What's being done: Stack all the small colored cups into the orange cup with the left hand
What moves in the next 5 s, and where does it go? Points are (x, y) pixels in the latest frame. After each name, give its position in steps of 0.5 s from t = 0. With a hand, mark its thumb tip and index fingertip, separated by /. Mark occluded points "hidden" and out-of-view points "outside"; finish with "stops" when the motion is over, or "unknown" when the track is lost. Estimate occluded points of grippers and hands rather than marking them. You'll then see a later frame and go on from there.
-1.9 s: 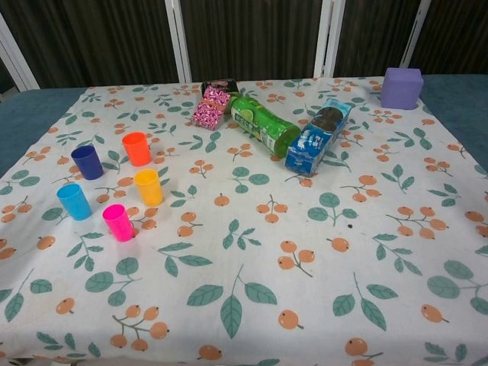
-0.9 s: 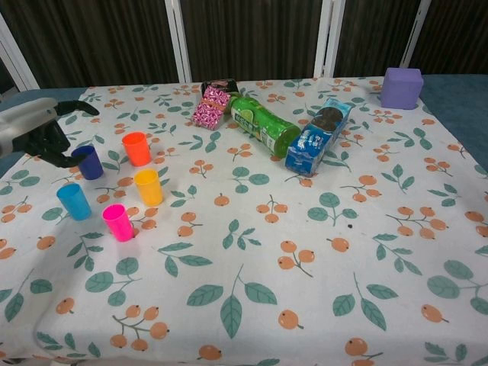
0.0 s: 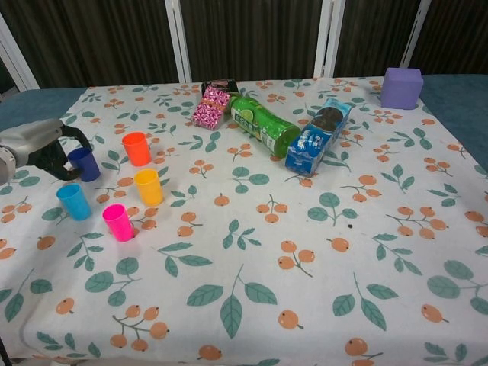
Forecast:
dark blue cup: (84, 165) (87, 163) (100, 115) (120, 127) (129, 142) (132, 147) stops
yellow cup: (149, 188) (149, 188) (149, 188) (149, 188) (149, 188) (149, 188) (148, 188) (146, 188) (135, 121) (120, 125) (127, 138)
left robot hand: (81, 171)/(91, 150) (86, 170)/(95, 149) (101, 121)/(103, 98) (121, 133)/(123, 110) (133, 144)/(135, 104) (141, 170)/(150, 124) (145, 193)/(159, 157) (147, 192)/(155, 175) (136, 126)/(141, 108) (123, 129)/(124, 110) (127, 144)/(132, 124)

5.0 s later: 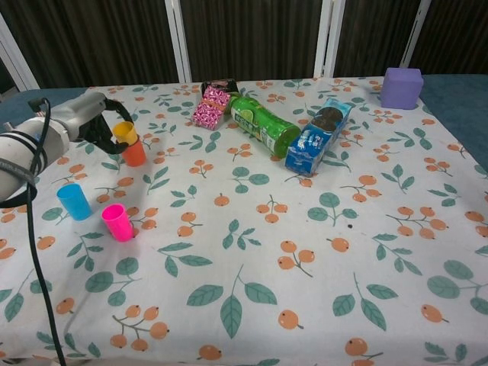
light blue cup: (75, 202) (75, 202) (75, 202) (75, 202) (75, 201) (79, 159) (126, 106) (129, 125) (131, 137) (132, 145) (132, 145)
left robot hand: (127, 144)/(132, 124) (114, 149)/(125, 95) (64, 210)/(85, 158) (66, 210)/(81, 182) (75, 207)/(85, 188) (81, 165)/(88, 148) (130, 111)/(128, 87) (133, 129)/(133, 104) (136, 139)/(141, 96) (98, 192)/(119, 130) (103, 238)/(123, 176)

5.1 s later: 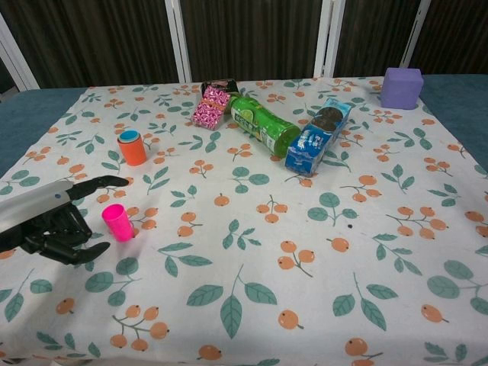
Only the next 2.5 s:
pink cup: (118, 223) (118, 223) (116, 201) (121, 112) (133, 111) (130, 127)
left robot hand: (109, 244)/(127, 182) (118, 233)/(134, 204) (120, 204)/(128, 191) (127, 114)/(130, 101) (140, 114)/(141, 100) (136, 129)/(136, 115)

